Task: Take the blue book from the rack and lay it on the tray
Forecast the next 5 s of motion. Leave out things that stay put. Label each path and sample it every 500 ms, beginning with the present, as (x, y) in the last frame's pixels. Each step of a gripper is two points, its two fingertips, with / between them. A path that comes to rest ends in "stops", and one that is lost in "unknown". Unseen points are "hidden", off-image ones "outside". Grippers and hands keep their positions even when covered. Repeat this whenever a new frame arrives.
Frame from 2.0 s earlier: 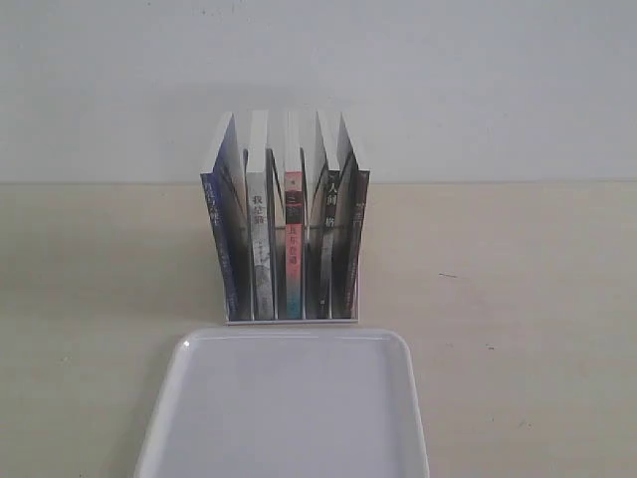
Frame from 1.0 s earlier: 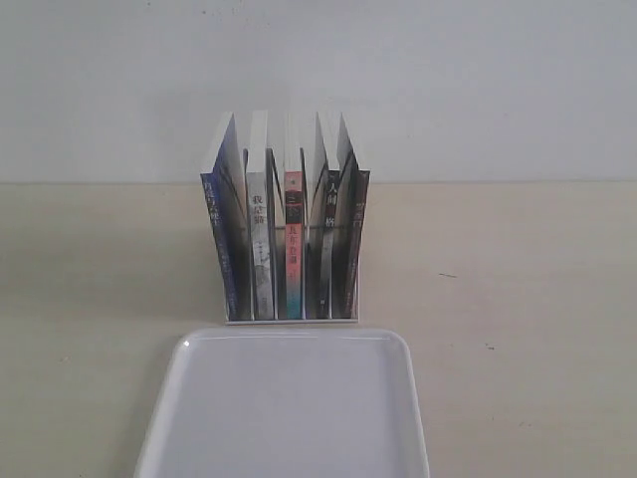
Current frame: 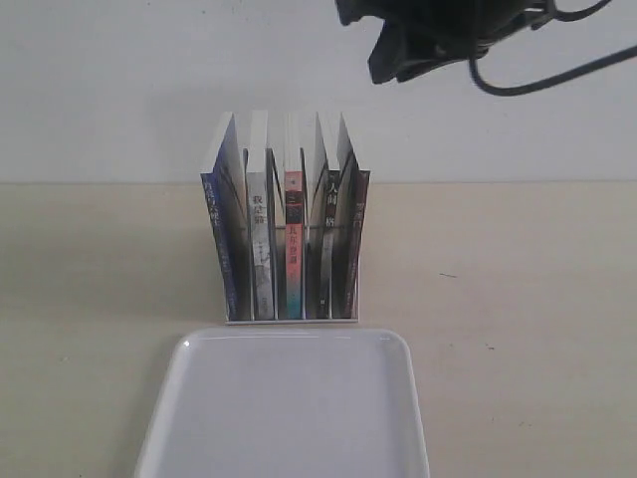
dark brown book: (351, 214) (351, 214) (354, 214) (359, 203) (361, 175) (359, 184) (360, 210) (361, 219) stops
robot's right gripper: (365, 65)/(388, 65) (320, 132)/(360, 129) (333, 164)/(370, 158) (344, 159)/(354, 158) (347, 131)/(357, 130) (352, 112)/(362, 112) (332, 140)/(367, 140) (247, 49)/(291, 48) (258, 130)/(297, 122) (260, 136)/(297, 129) (264, 165)/(300, 157)

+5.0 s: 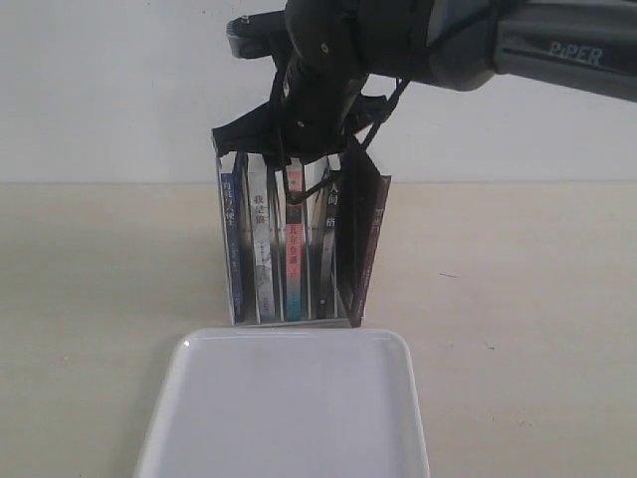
pink and teal book: (293, 216) (301, 215) (302, 215) (301, 191) (303, 161) (306, 137) (305, 154) (300, 191) (299, 205) (299, 222) (299, 222)
robot's right gripper: (264, 165)/(300, 157) (271, 170)/(289, 166) (273, 168)/(291, 165) (277, 132)/(295, 130) (280, 90)/(300, 88) (288, 37)/(310, 36) (283, 65)/(304, 64) (276, 133)/(295, 131) (271, 146)/(298, 144) (263, 141)/(310, 136) (290, 62)/(346, 59)

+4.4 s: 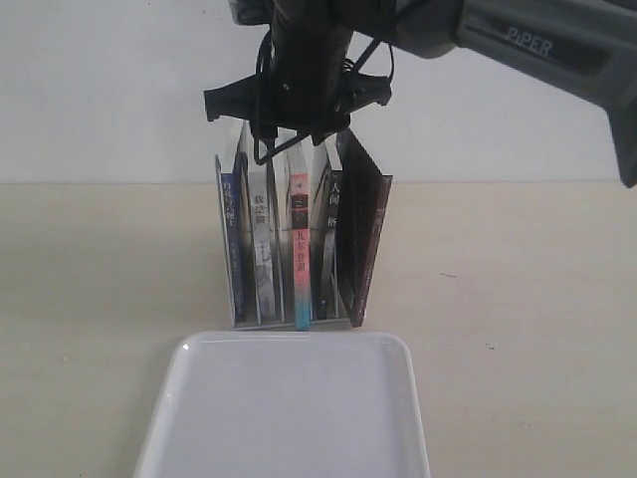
blue book: (236, 215) (236, 215) (236, 215) (236, 215) (236, 215) (235, 215) (235, 215) (236, 215) (237, 214) (239, 196) (242, 147)
robot's right gripper: (260, 145)/(306, 140) (288, 74)/(343, 72) (202, 48)/(267, 45) (148, 103)/(207, 99) (179, 134)/(230, 127) (180, 161)/(229, 152) (180, 162)/(228, 154) (191, 174)/(221, 169) (197, 173)/(217, 169) (207, 164)/(219, 161) (207, 79)/(220, 78)

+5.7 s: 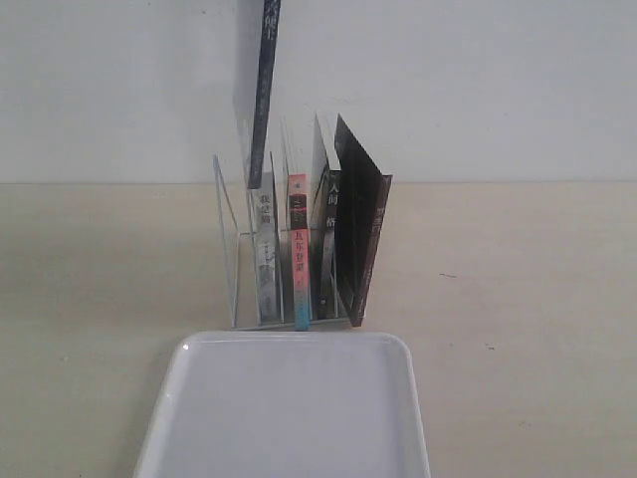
blue book: (255, 66) (314, 50) (343, 35) (292, 58) (322, 198) (360, 289) (393, 327) (380, 346) (362, 353) (345, 359) (321, 366)
robot's right gripper: outside outside outside outside (299, 38)/(320, 36) (341, 265)/(358, 259) (370, 241)/(387, 238) (355, 288)/(371, 284) (340, 287)/(356, 283) (315, 296)/(330, 291) (266, 315)/(284, 309)

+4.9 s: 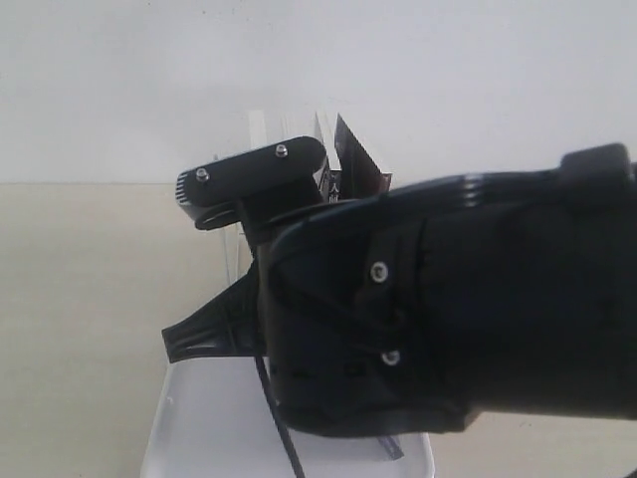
blue book: (324, 364) (297, 372) (279, 404) (276, 406) (276, 406) hidden hidden hidden hidden (276, 406) (276, 406)
robot's right gripper: (272, 313)/(289, 307) (212, 349)/(271, 332) (164, 340)/(231, 326) (128, 302)/(208, 281) (216, 256)/(313, 217) outside/(359, 454) outside outside outside (364, 227)/(364, 226) (504, 159)/(504, 159)

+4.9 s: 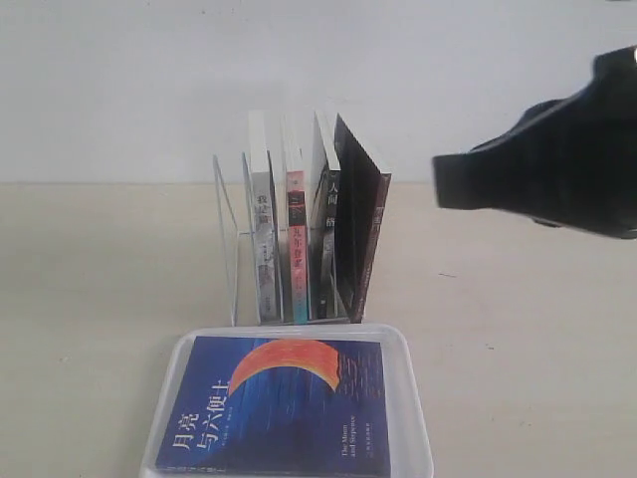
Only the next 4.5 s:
robot's right gripper: (470, 160)/(470, 160) outside outside outside outside outside outside stops

